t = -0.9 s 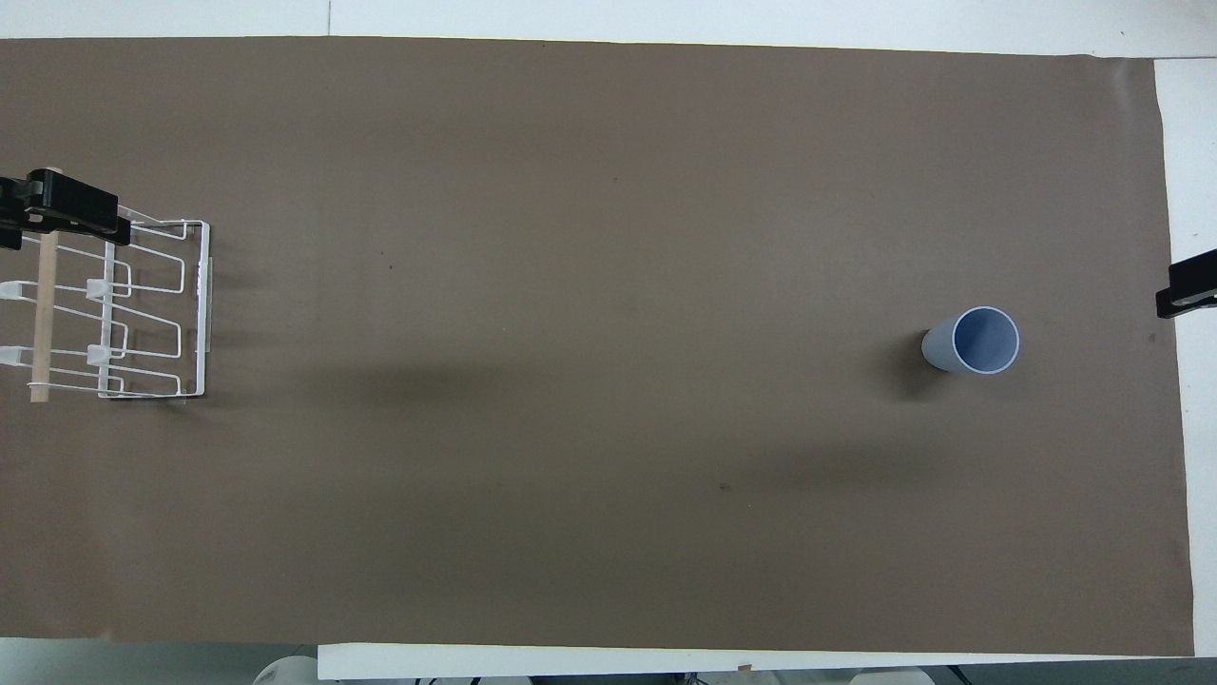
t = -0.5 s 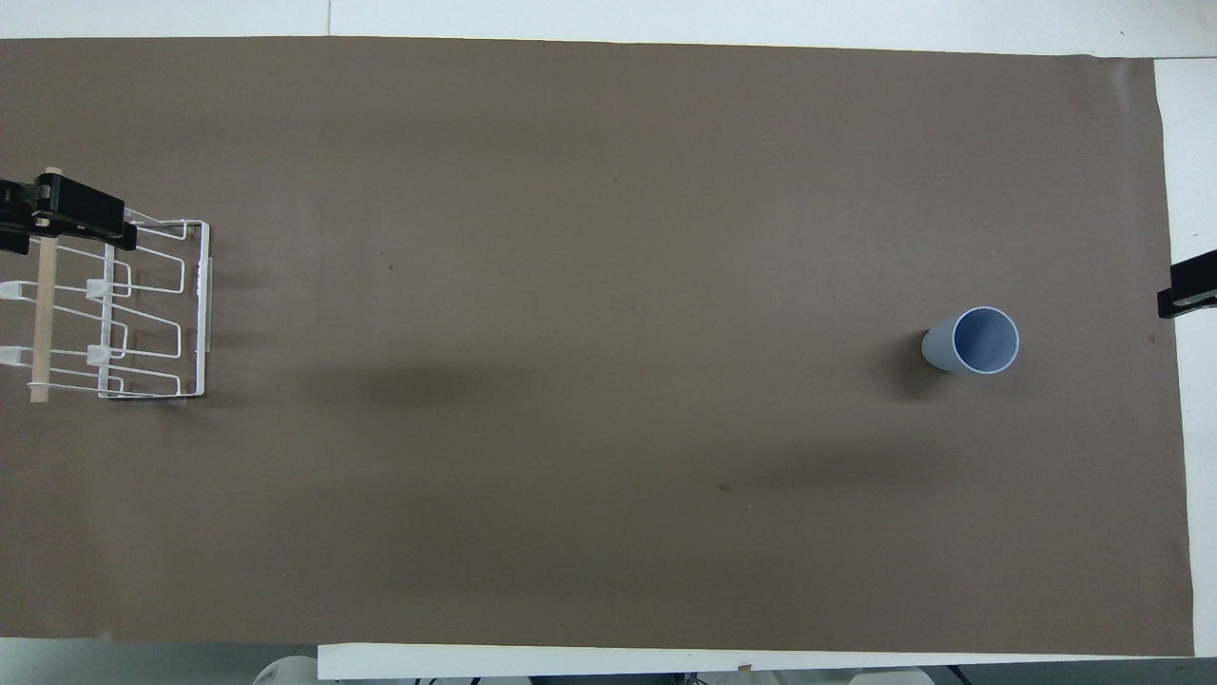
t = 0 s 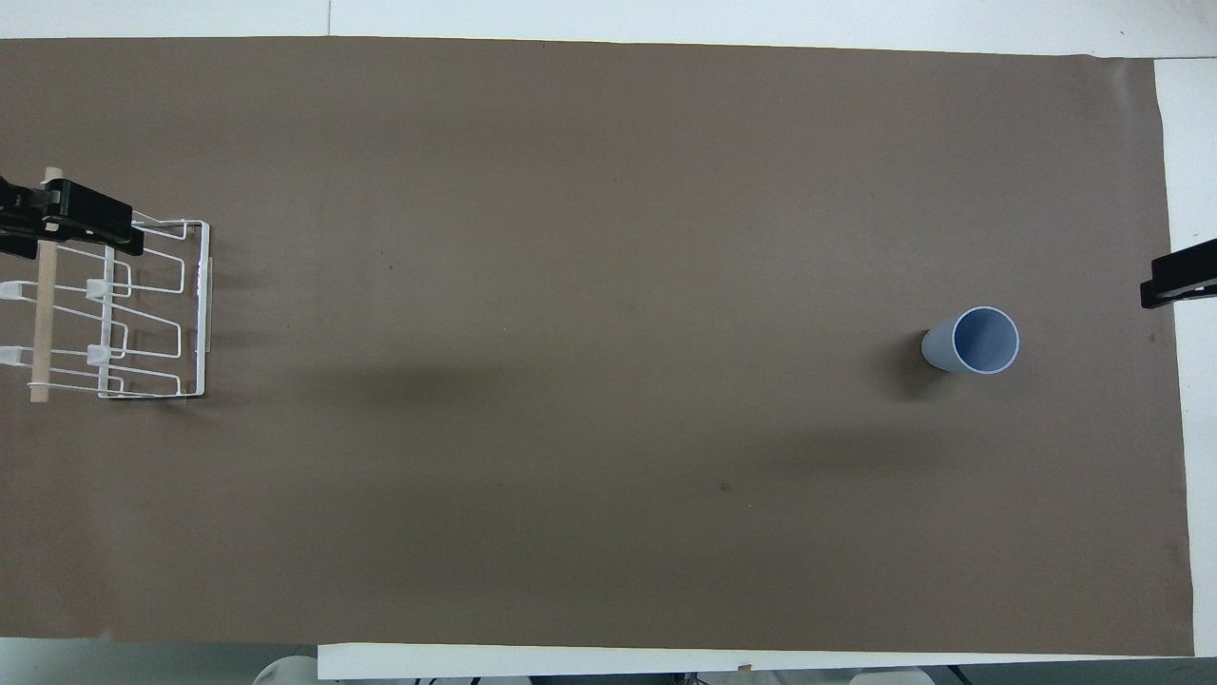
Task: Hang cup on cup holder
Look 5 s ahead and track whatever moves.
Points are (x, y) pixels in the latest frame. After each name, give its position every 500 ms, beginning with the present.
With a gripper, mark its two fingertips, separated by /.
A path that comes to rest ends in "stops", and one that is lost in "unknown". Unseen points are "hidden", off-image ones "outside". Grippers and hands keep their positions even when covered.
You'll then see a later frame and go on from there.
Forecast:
light blue cup: (972, 341) (972, 341) (972, 341) (972, 341) (968, 346) (870, 319) (687, 278) (543, 285) (499, 300) stops
robot's left gripper: (129, 242)/(29, 247) (131, 243)/(31, 248) (129, 243)/(29, 248) (133, 250)/(34, 255) (125, 254)/(27, 262) (154, 267)/(61, 303) (266, 216)/(216, 301) (351, 222)/(341, 324) (395, 233)/(385, 337) (442, 233)/(430, 337) (462, 253)/(452, 328)
robot's right gripper: outside/(1142, 287) (1122, 295)/(1040, 304) (1062, 327)/(995, 339) (1025, 340)/(986, 348) (999, 345)/(995, 345) (899, 329)/(897, 329) (711, 298)/(709, 296) (545, 311)/(543, 309) (525, 327)/(524, 324) stops

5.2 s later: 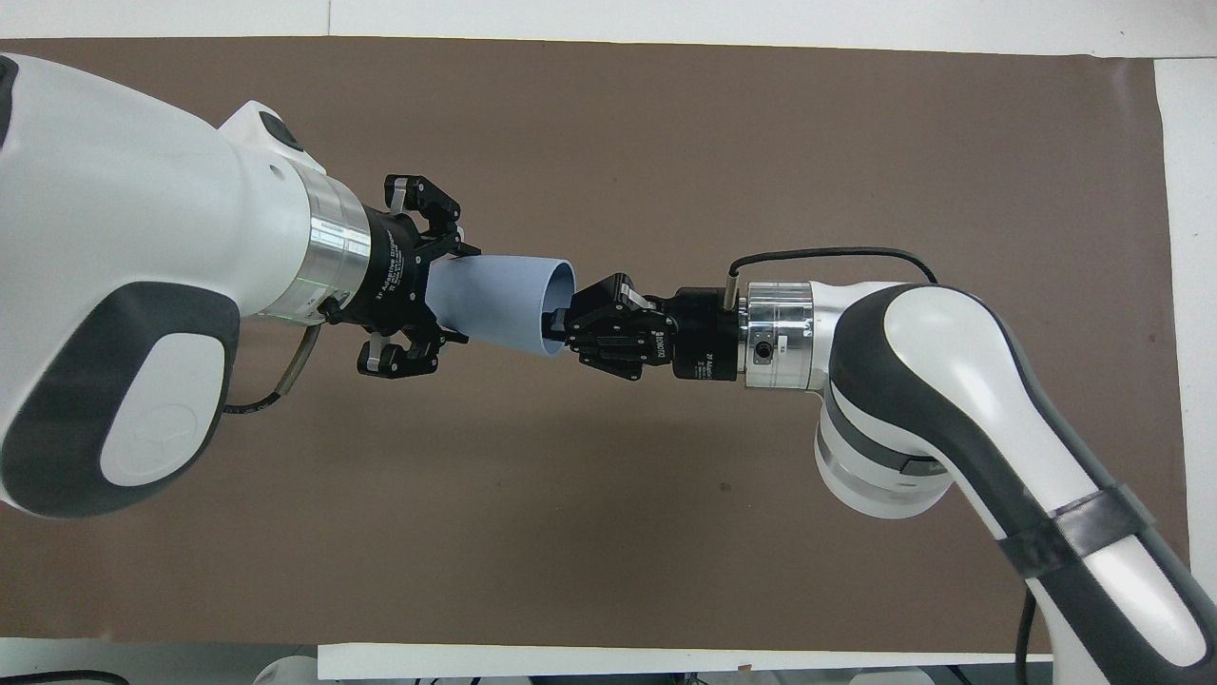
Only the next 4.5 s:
light blue cup: (500, 303) (471, 301) (386, 282) hidden hidden (30, 167) (50, 169) hidden (135, 226) (135, 226)
robot's left gripper: (465, 255)/(454, 329) (455, 255)/(443, 328) (298, 230)/(286, 301) (101, 187)/(70, 253) outside (22, 140)/outside (52, 140)/(21, 194) (71, 131)/(33, 195) (50, 101)/(4, 177) outside
robot's right gripper: (527, 331)/(526, 328) (547, 322)/(534, 291) (720, 298)/(682, 267) (919, 311)/(856, 304) (1138, 297)/(1041, 305) outside/(1152, 310) outside/(1130, 306) outside/(1123, 316) outside/(1141, 316) outside/(1134, 316)

